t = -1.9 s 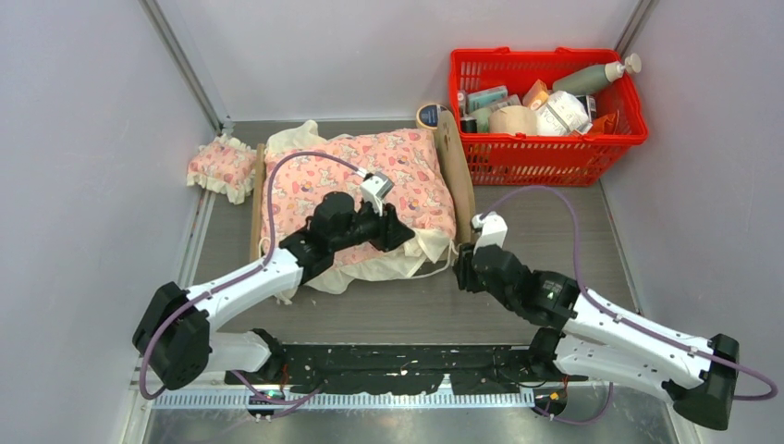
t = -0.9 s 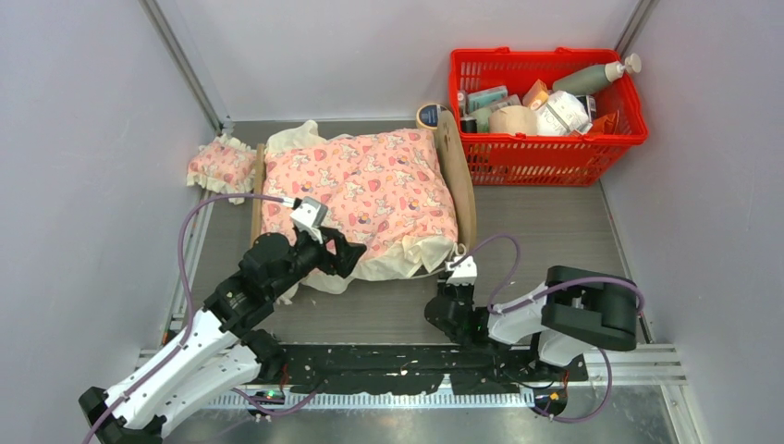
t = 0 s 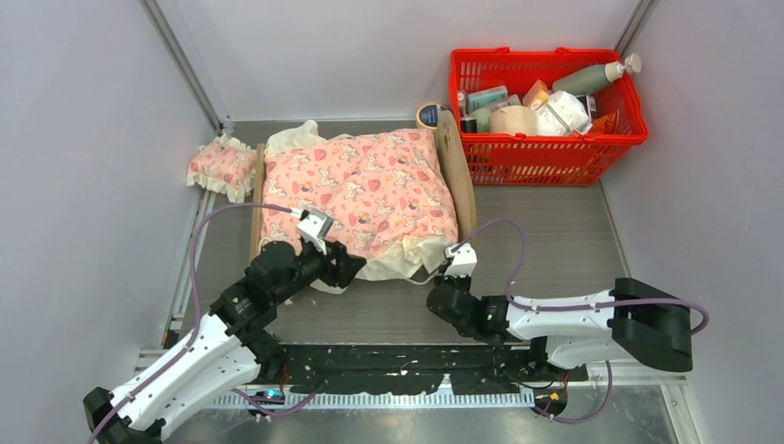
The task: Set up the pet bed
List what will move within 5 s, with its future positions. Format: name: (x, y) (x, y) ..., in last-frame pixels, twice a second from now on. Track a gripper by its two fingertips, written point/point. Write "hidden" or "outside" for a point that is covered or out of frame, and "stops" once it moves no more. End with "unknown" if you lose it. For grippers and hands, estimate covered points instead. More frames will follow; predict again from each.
robot's left gripper: (348, 249)/(366, 259) (380, 280)/(391, 295) (410, 304)/(422, 325) (431, 304)/(444, 325) (435, 306)/(440, 314) (436, 314)/(437, 315) (437, 312)/(438, 312) (434, 309)/(435, 309) (430, 307)/(431, 307) stops
robot's right gripper: (438, 278)/(439, 277) (446, 299)/(447, 299) (441, 305)/(441, 305) (438, 307)/(439, 306) (435, 306)/(436, 306) (451, 290)/(461, 291) (448, 296)/(462, 294) (427, 287)/(444, 283) (441, 277)/(442, 277) (448, 293)/(462, 291) (432, 289)/(449, 285)

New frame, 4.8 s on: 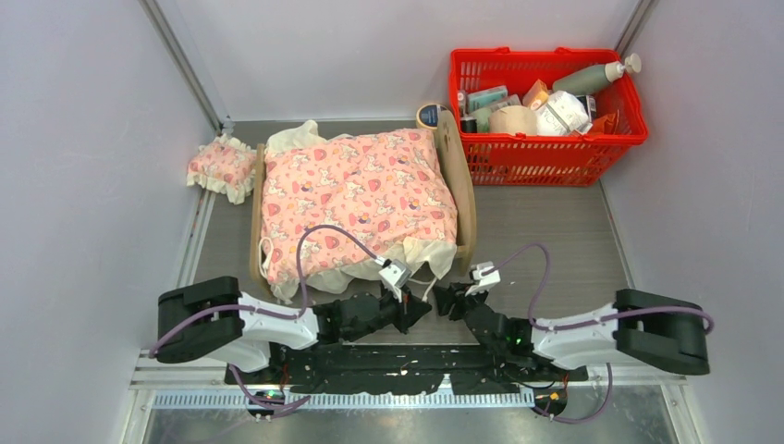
robot's left gripper: (431, 304)/(431, 305) (429, 303)/(429, 303) (425, 301)/(426, 301) (428, 302)/(428, 302) (427, 311)/(428, 311) (430, 310)/(430, 310) (430, 310)/(430, 310) (427, 311)/(427, 311) (426, 287)/(437, 294) (434, 271)/(444, 279) (440, 282)/(453, 292)
robot's right gripper: (435, 287)/(451, 283) (417, 285)/(435, 280) (435, 274)/(435, 274) (469, 290)/(470, 290) (466, 310)/(476, 309) (454, 301)/(468, 302) (448, 301)/(462, 299) (460, 297)/(460, 297) (465, 282)/(466, 282) stops

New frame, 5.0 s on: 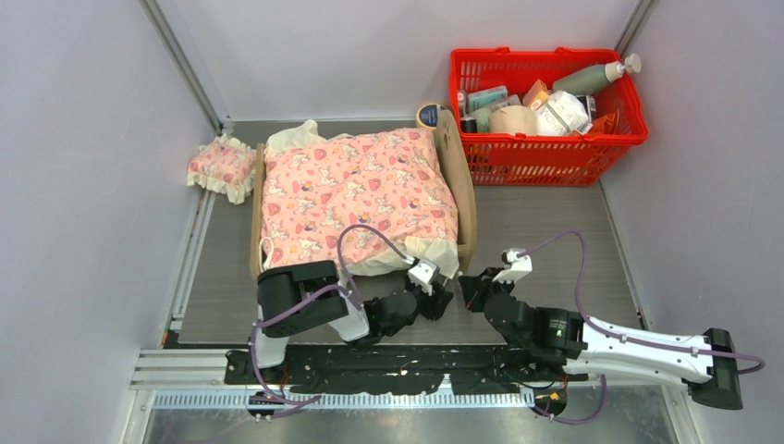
robot's left gripper: (439, 281)/(453, 291) (434, 266)/(448, 273) (431, 257)/(444, 263) (386, 250)/(399, 254) (414, 252)/(426, 257) (430, 251)/(442, 255) (439, 247)/(452, 251) (442, 245)/(442, 245) (439, 253)/(440, 253) (439, 260)/(439, 260) (435, 262)/(435, 263)
robot's right gripper: (461, 279)/(462, 279) (463, 282)/(464, 282) (461, 284)/(461, 284) (427, 276)/(428, 276) (444, 274)/(444, 274) (455, 285)/(456, 285) (453, 287)/(454, 286) (454, 288)/(455, 288) (465, 275)/(465, 275) (444, 257)/(445, 257) (444, 257)/(444, 257)

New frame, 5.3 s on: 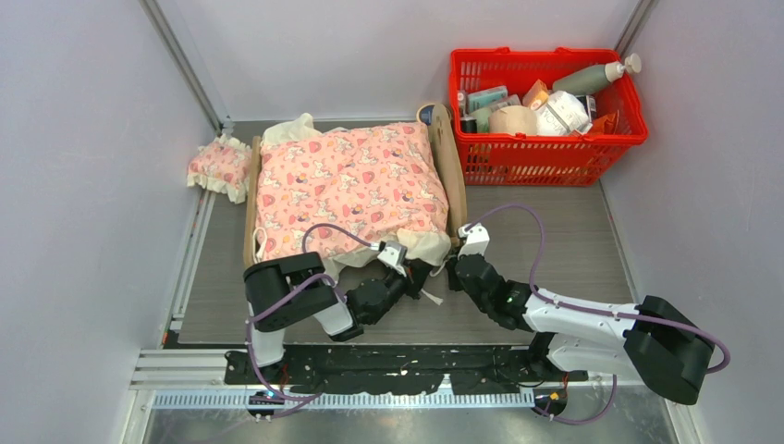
robot's left gripper: (433, 263)/(433, 263) (437, 267)/(437, 267) (438, 267)/(438, 268) (431, 267)/(431, 267) (433, 266)/(433, 266) (433, 265)/(433, 266) (432, 266)/(433, 266) (432, 265)/(433, 266) (432, 267)/(436, 269) (415, 276)/(425, 282) (405, 268)/(415, 273)
robot's right gripper: (448, 264)/(449, 264) (432, 254)/(433, 254) (428, 255)/(428, 255) (422, 255)/(424, 254) (424, 254)/(432, 251) (434, 256)/(447, 252) (440, 273)/(451, 272) (435, 268)/(438, 268) (435, 264)/(436, 264) stops

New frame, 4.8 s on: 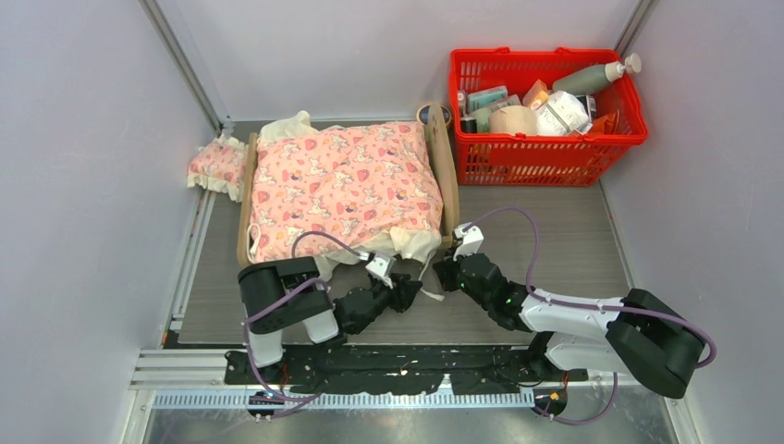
robot's left gripper: (413, 275)/(423, 280) (400, 261)/(410, 265) (397, 260)/(408, 262) (402, 259)/(411, 262) (409, 262)/(419, 266) (411, 264)/(420, 268) (412, 264)/(421, 269) (413, 263)/(422, 268) (408, 261)/(419, 266) (419, 255)/(430, 262) (418, 254)/(429, 262)
robot's right gripper: (435, 265)/(436, 265) (433, 263)/(435, 263) (419, 264)/(430, 261) (430, 256)/(431, 256) (437, 257)/(438, 256) (440, 261)/(448, 260) (434, 257)/(446, 256) (436, 252)/(442, 252) (440, 252)/(441, 252) (447, 268)/(448, 268) (444, 270)/(445, 270)

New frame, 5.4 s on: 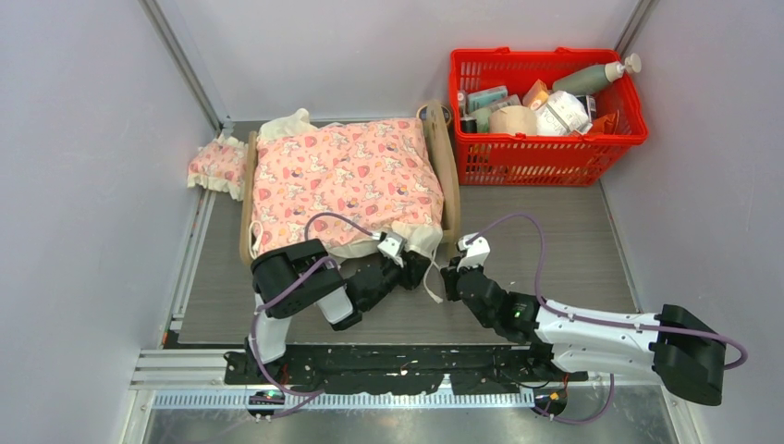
robot's left gripper: (419, 251)/(430, 257) (416, 252)/(429, 255) (419, 246)/(432, 247) (419, 244)/(431, 241) (423, 244)/(434, 242) (426, 249)/(439, 247) (435, 242)/(442, 241) (427, 250)/(428, 250) (424, 257)/(425, 257) (424, 260)/(424, 260) (421, 267)/(428, 272)
robot's right gripper: (443, 270)/(444, 270) (443, 269)/(443, 269) (443, 269)/(444, 269) (443, 269)/(443, 269) (444, 268)/(445, 268) (445, 268)/(445, 267) (445, 268)/(446, 267) (446, 254)/(447, 254) (433, 249)/(434, 249) (422, 250)/(422, 250) (416, 256)/(416, 256)

